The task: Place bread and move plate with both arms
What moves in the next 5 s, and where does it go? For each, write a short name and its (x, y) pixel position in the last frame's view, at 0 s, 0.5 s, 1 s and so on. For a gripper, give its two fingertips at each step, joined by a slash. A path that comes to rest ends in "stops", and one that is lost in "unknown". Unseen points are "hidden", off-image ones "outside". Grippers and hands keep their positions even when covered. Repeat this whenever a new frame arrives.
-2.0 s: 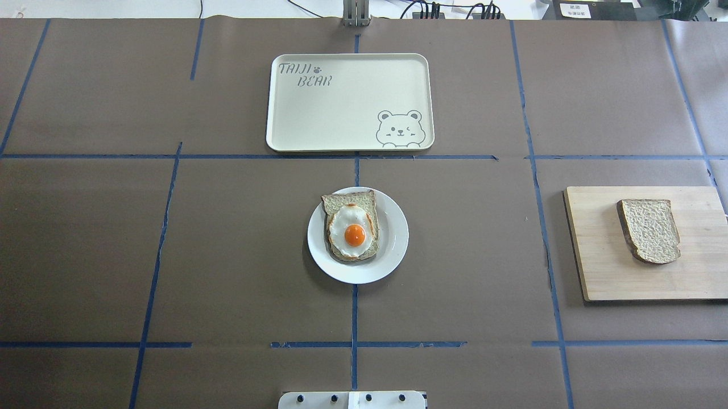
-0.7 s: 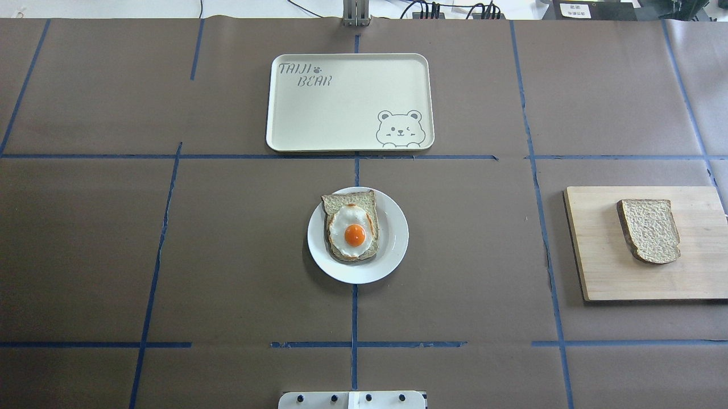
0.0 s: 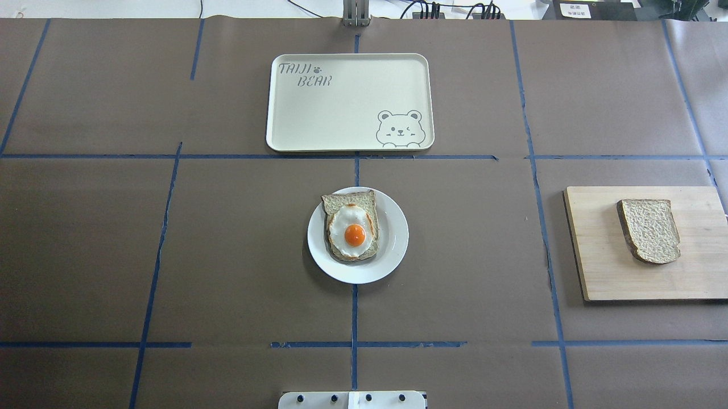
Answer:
plain bread slice: (650, 231) (650, 231) (650, 231) (650, 231) (650, 231) (650, 231) (650, 231) (651, 231) (652, 229) (646, 221) (645, 200)
robot's right gripper: outside outside (712, 193)/outside (678, 210)/(717, 213) (665, 221)/(699, 223) (666, 225)/(689, 227) (664, 227)/(686, 228) (667, 227)/(681, 228) (672, 228)/(675, 228) (671, 220)/(672, 220) (673, 195)/(675, 196)

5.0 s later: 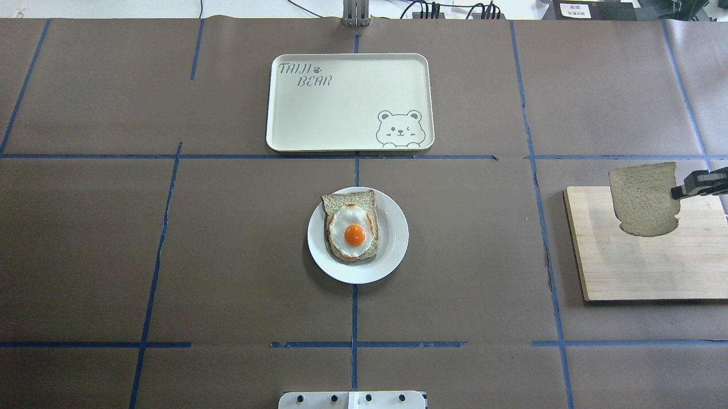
plain bread slice: (645, 199) (582, 152) (464, 146) (405, 185) (352, 221) (355, 229) stops
robot's left gripper: outside outside outside outside outside outside outside outside outside/(21, 154) (106, 174)/(139, 157) (211, 208)/(237, 186)
robot's right gripper: (673, 194)/(674, 194) (611, 144)/(612, 145) (486, 143)/(487, 144) (395, 191)/(396, 191) (373, 220)/(374, 220) (378, 229)/(381, 229) (377, 210)/(404, 214) (416, 183)/(459, 187) (492, 152)/(540, 148) (596, 128)/(643, 119) (682, 129)/outside

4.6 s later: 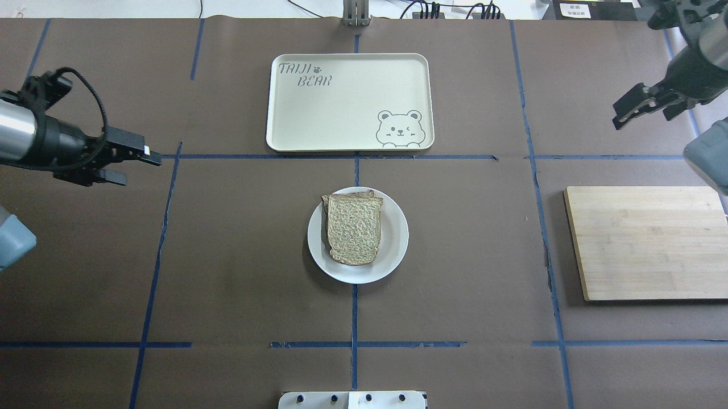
plain bread slice: (354, 229) (354, 229) (354, 229) (354, 229) (354, 229) (354, 229) (354, 229) (357, 227) (364, 218) (370, 184) (377, 150)
white round plate: (357, 235) (357, 235) (357, 235) (357, 235) (357, 235) (357, 235) (358, 235) (360, 233) (364, 226) (369, 195) (374, 163)
bread slice with fried egg: (351, 226) (351, 226) (351, 226) (351, 226) (351, 226) (351, 226) (351, 226) (353, 224) (357, 217) (359, 186) (361, 156)
robot's left gripper: (132, 181)/(163, 163) (232, 215)/(256, 193) (280, 240)/(300, 222) (299, 247)/(316, 233) (307, 248)/(321, 237) (314, 253)/(326, 243) (319, 256)/(330, 248) (323, 255)/(332, 248) (330, 246)/(333, 244) (331, 223)/(332, 221) (341, 189)/(342, 187)
robot's right gripper: (619, 126)/(666, 117) (686, 132)/outside (699, 134)/outside outside outside outside outside outside stops

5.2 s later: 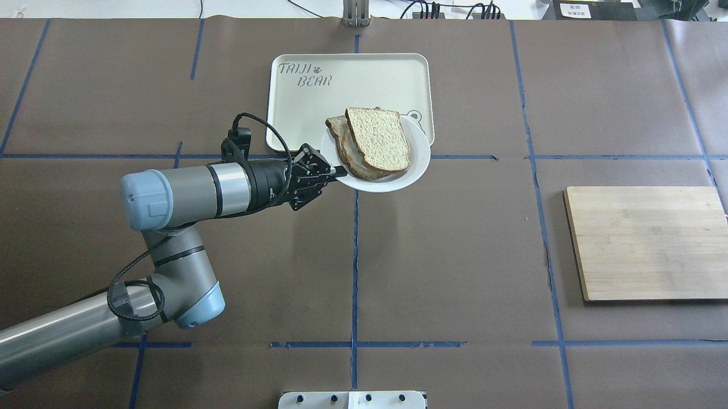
plain bread slice: (379, 139) (365, 96) (353, 77) (348, 78) stops
white round plate: (375, 152) (365, 107) (354, 87) (346, 88) stops
bread slice with fried egg: (362, 145) (349, 105) (338, 85) (333, 86) stops
robot's left gripper: (345, 173)/(346, 171) (347, 127)/(347, 125) (338, 109)/(338, 107) (333, 109)/(334, 102) (277, 122)/(297, 93) (174, 107)/(212, 86) (36, 107)/(89, 108) outside/(21, 109) outside outside outside

